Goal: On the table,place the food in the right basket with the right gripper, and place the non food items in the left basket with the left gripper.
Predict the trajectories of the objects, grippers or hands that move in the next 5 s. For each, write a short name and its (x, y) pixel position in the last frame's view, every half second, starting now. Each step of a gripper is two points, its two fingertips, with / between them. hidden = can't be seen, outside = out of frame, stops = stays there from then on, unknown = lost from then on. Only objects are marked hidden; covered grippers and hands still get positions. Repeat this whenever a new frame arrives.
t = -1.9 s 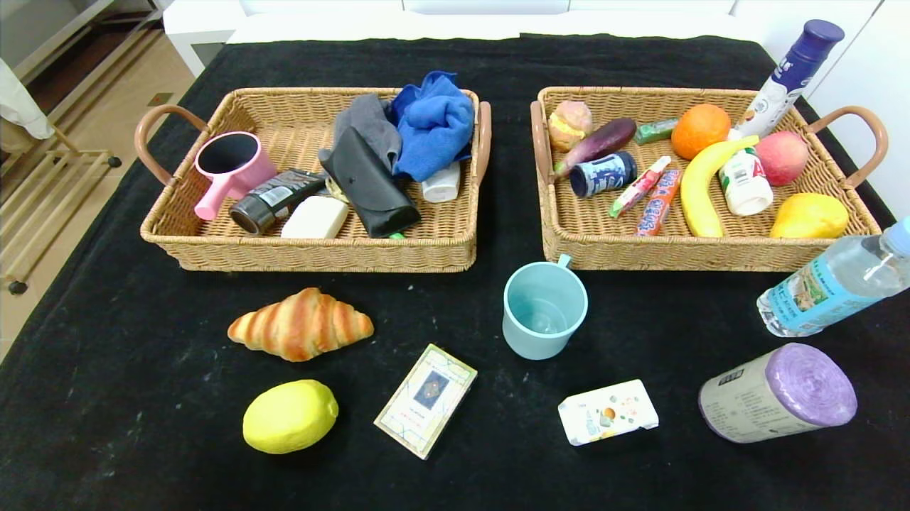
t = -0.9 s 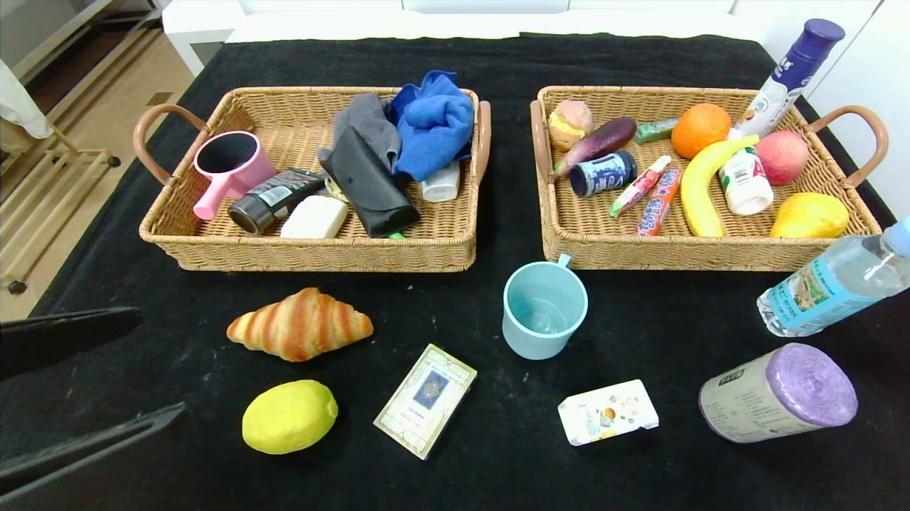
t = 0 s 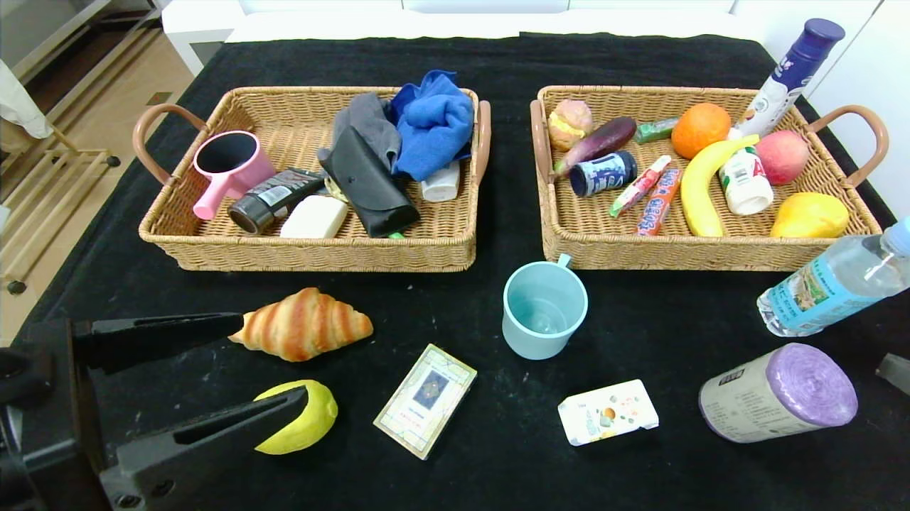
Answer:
robot's left gripper: (236, 322)/(292, 397) (228, 318)/(284, 398) (227, 320)/(283, 402) (224, 322)/(279, 406) (226, 324)/(282, 409) (227, 325)/(282, 409) (226, 324)/(281, 410) (221, 322)/(276, 411) (221, 323)/(276, 413) (222, 325)/(277, 417) (224, 328)/(279, 420)
robot's right gripper: (894, 363)/outside (885, 356)/outside (871, 333)/outside (849, 321)/outside (855, 310)/outside (841, 290)/outside (825, 274)/outside (810, 267)/(895, 280) (809, 266)/(890, 279) (822, 267)/(871, 274) (821, 273)/(869, 281)

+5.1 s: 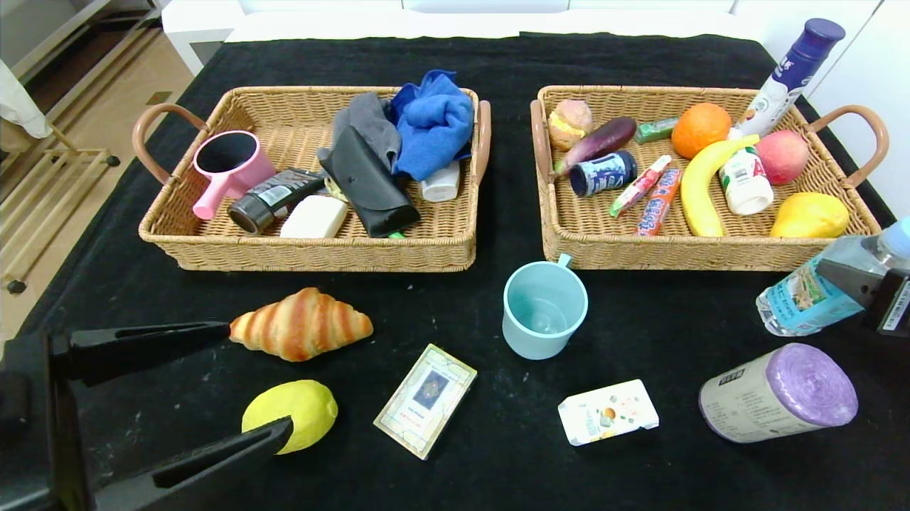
clear water bottle with blue label: (835, 281) (843, 279) (862, 232) (814, 182) (766, 132) (740, 140) (727, 146) (665, 146) (649, 146) stops
robot's left gripper: (224, 331)/(279, 425) (222, 337)/(276, 437) (215, 333)/(269, 435) (206, 328)/(260, 432) (203, 327)/(257, 434) (202, 327)/(256, 436) (202, 328)/(256, 437) (199, 327)/(253, 438) (200, 330)/(254, 442) (205, 334)/(259, 446) (208, 335)/(262, 446)
robot's right gripper: (824, 273)/(872, 280) (842, 269)/(892, 271) (893, 206)/outside (861, 115)/outside (762, 115)/(810, 118) (727, 127)/(773, 129) (714, 135)/(763, 136) (702, 133)/(770, 134) (713, 165)/(793, 163) (738, 202)/(826, 192) (700, 235)/(784, 216)

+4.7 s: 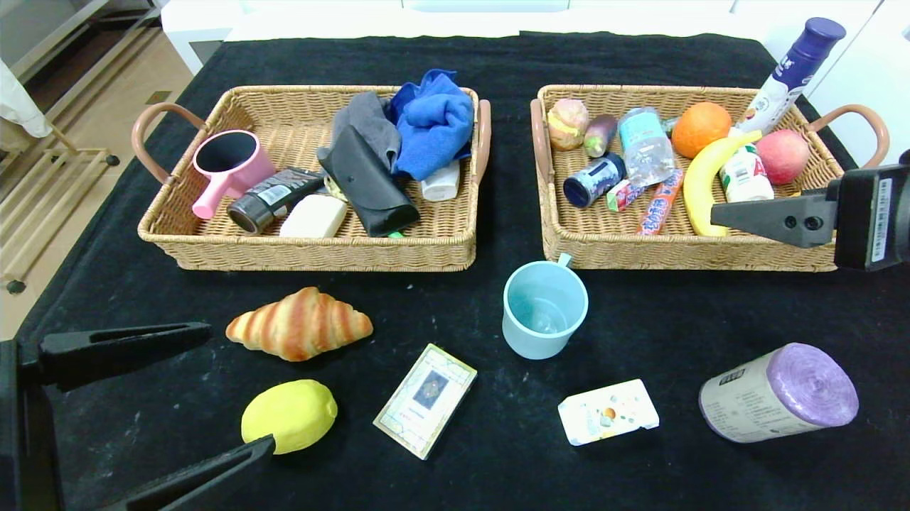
purple roll with white label: (776, 393) (776, 393) (776, 393) (776, 393) (776, 393) (776, 393) (776, 393) (776, 393) (776, 394) (770, 380) (752, 332)
robot's left gripper: (207, 335)/(260, 446) (210, 337)/(264, 448) (216, 343)/(270, 453) (219, 344)/(273, 454) (218, 344)/(272, 455) stops
robot's right gripper: (724, 210)/(809, 197) (699, 271)/(781, 246) (774, 346)/(863, 323) (766, 365)/(858, 347) (745, 368)/(844, 358) (736, 394)/(836, 387) (729, 402)/(828, 394) (725, 401)/(824, 396) (742, 404)/(801, 401) (749, 396)/(807, 393) (733, 334)/(788, 328)

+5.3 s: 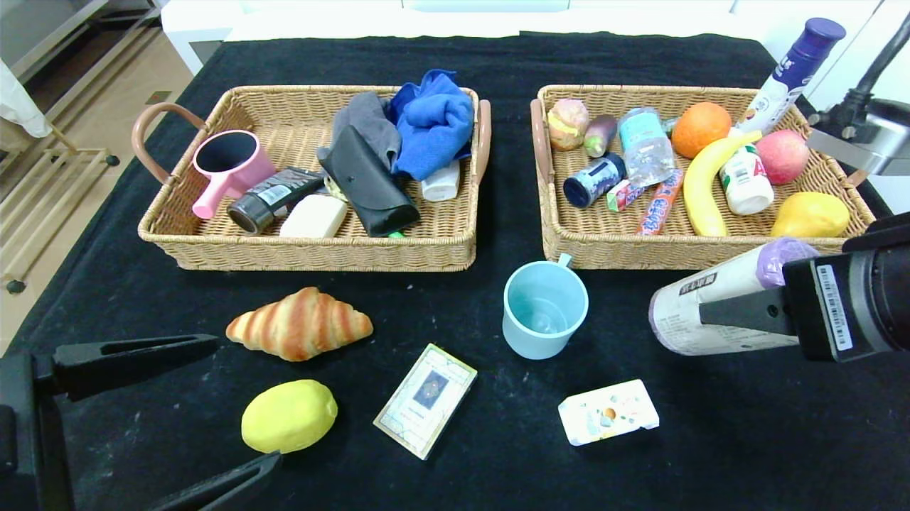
purple roll with white label: (739, 299) (723, 225) (627, 187) (545, 205) (486, 246) (456, 262) (441, 276) (431, 289) (425, 297) hidden hidden
robot's left gripper: (214, 346)/(268, 461) (215, 342)/(270, 451) (218, 343)/(274, 450) (213, 340)/(269, 447) (170, 314)/(233, 418) (137, 299)/(202, 405) (103, 289)/(176, 392) (92, 293)/(165, 403) (97, 300)/(169, 412) stops
robot's right gripper: (711, 309)/(766, 301) (690, 232)/(745, 228) (590, 199)/(650, 195) (507, 221)/(569, 211) (456, 268)/(519, 251) (424, 282)/(485, 263) (409, 297)/(466, 277) (407, 313)/(461, 291) (404, 311)/(458, 289) stops

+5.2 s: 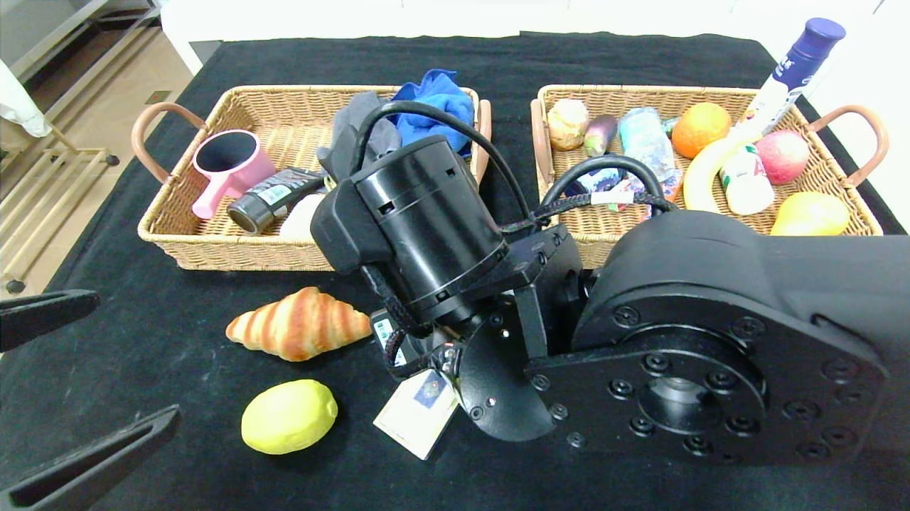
robot's left gripper: (95, 303)/(167, 418) (96, 304)/(168, 419) (95, 304)/(167, 419) (96, 305)/(168, 420) (91, 305)/(163, 423) (82, 300)/(155, 422) (90, 305)/(161, 428) (114, 318)/(182, 444) (134, 324)/(201, 444) stops
robot's right gripper: (401, 315)/(453, 294) (400, 316)/(452, 295) (403, 317)/(454, 296) (393, 320)/(466, 291) (389, 318)/(474, 283) (389, 300)/(484, 263) (420, 275)/(528, 235) (531, 283)/(643, 247) (607, 351)/(712, 311) (592, 397)/(692, 359) (594, 437)/(690, 392)

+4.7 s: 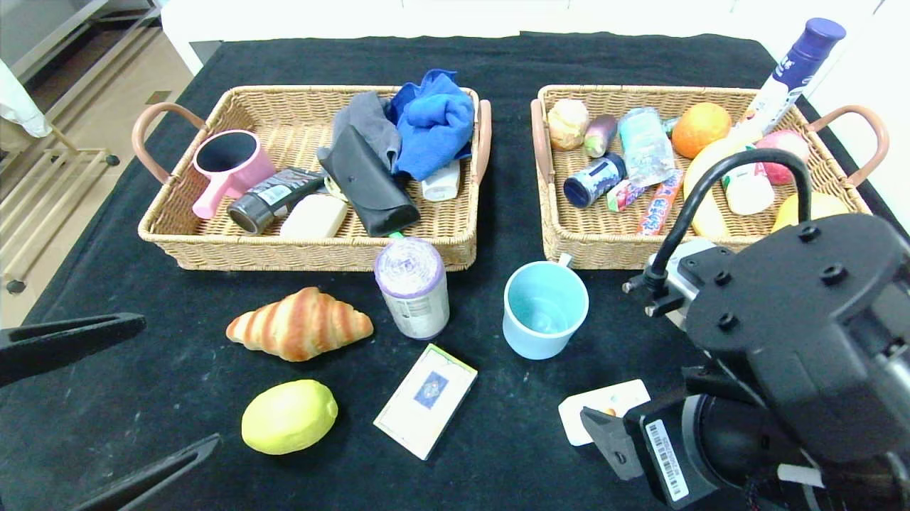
robot's right gripper: (590, 417)/(689, 376) (581, 433)/(679, 393) (575, 439)/(670, 402) (568, 428)/(663, 395) (567, 425)/(661, 394) (570, 421)/(663, 392) (570, 422)/(663, 393) (569, 422)/(661, 394) (568, 423)/(658, 395) (568, 422)/(657, 395) (572, 419)/(651, 396)

